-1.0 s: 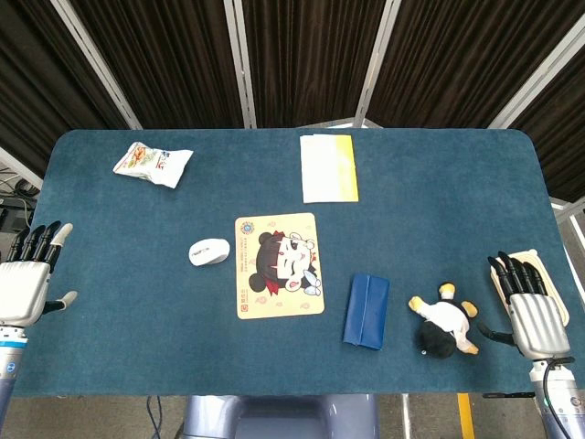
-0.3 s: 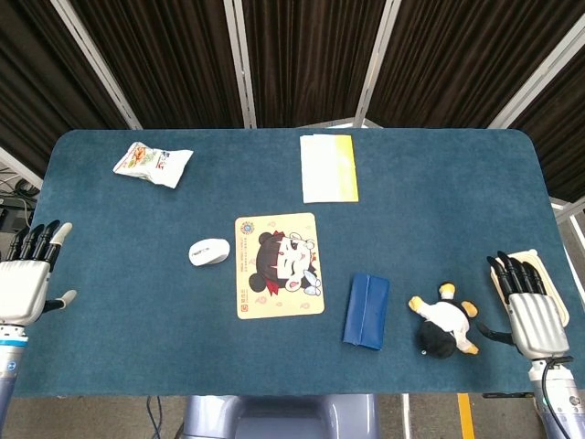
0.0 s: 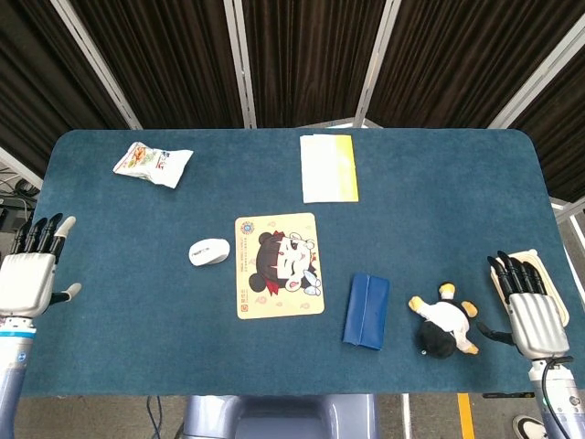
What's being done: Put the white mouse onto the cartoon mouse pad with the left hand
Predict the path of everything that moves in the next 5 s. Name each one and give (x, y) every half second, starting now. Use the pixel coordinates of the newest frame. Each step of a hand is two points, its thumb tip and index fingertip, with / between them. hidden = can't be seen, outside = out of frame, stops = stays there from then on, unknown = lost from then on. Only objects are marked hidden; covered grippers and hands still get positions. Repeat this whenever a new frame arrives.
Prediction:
white computer mouse: (209, 252) (209, 252) (209, 252) (209, 252) (209, 252) (209, 252) (210, 252) (219, 251) (242, 249) (264, 260) (274, 274)
left robot hand: (79, 286)/(73, 219) (120, 264)/(121, 206) (176, 264)/(181, 221) (196, 269)/(202, 227) (206, 270)/(211, 228) (208, 270)/(215, 229) (211, 270)/(218, 230) (218, 268)/(229, 231) (240, 266)/(257, 234) (258, 276)/(286, 252) (262, 287)/(296, 276)

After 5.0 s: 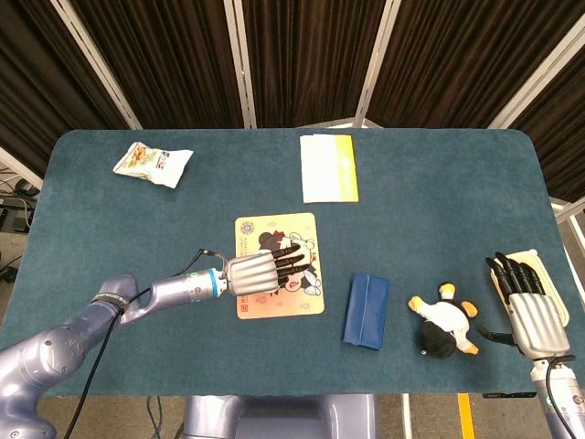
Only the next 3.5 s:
white computer mouse: (275, 275) (280, 285) stops
left robot hand: (262, 288)/(297, 277) (266, 295)/(303, 290) (268, 298)/(305, 293) (268, 297)/(306, 293) (262, 292)/(303, 284) (235, 272)/(267, 248) (133, 259)/(154, 211) (80, 267)/(80, 210)

